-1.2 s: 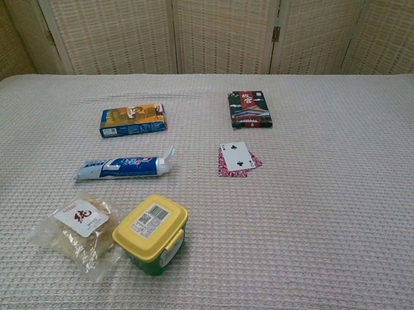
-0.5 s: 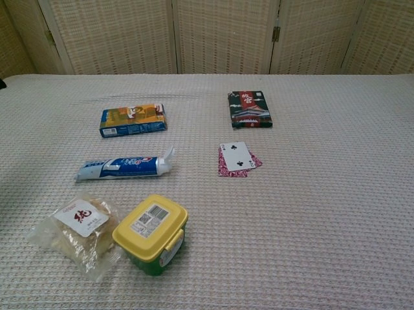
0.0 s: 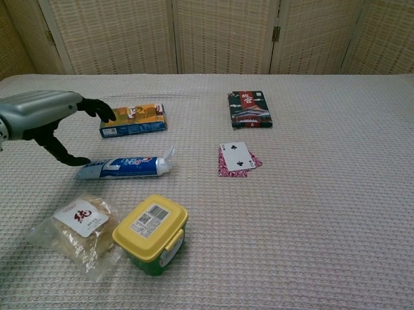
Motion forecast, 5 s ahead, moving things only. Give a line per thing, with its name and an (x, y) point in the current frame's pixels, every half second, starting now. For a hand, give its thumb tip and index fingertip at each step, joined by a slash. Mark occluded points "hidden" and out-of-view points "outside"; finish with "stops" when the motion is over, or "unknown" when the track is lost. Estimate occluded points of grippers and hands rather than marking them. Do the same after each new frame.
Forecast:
blue and white toothpaste tube: (124, 168) (124, 168) (122, 168) (123, 167) (126, 161) (143, 144) (169, 127) (181, 123) (178, 117) (174, 107) (179, 92)
left robot hand: (90, 161)/(115, 119) (107, 173)/(124, 138) (98, 175)/(113, 146) (102, 176)/(112, 155) (108, 169)/(114, 151) (123, 155)/(126, 137) (145, 141)/(147, 120) (156, 138)/(158, 114) (151, 134)/(152, 109) (144, 126)/(145, 101) (148, 115)/(147, 88)
right robot hand: outside outside outside outside outside outside (374, 102)/(315, 40) (302, 139)/(244, 77) (294, 145)/(241, 88) (299, 139)/(250, 84) (283, 106)/(247, 55)

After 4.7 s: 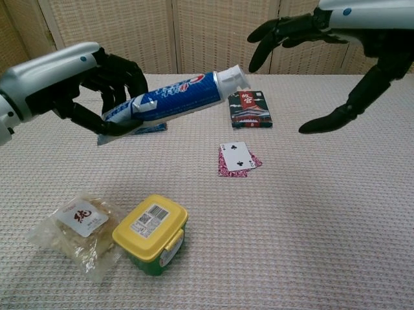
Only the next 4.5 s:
blue and white toothpaste tube: (172, 102) (184, 85) (193, 70) (190, 60) (188, 55) (177, 57) (149, 110) (120, 151) (108, 164) (106, 167)
left robot hand: (142, 122)/(142, 96) (152, 110)/(151, 82) (159, 101)/(157, 71) (162, 94)/(159, 62) (162, 90)/(159, 57) (153, 92)/(149, 61) (131, 130)/(130, 106) (105, 164)/(106, 144) (90, 169)/(102, 131) outside
right robot hand: (299, 130)/(251, 71) (272, 90)/(245, 44) (237, 61)/(225, 27) (210, 28)/(217, 8) (212, 8)/(223, 0) outside outside outside outside outside

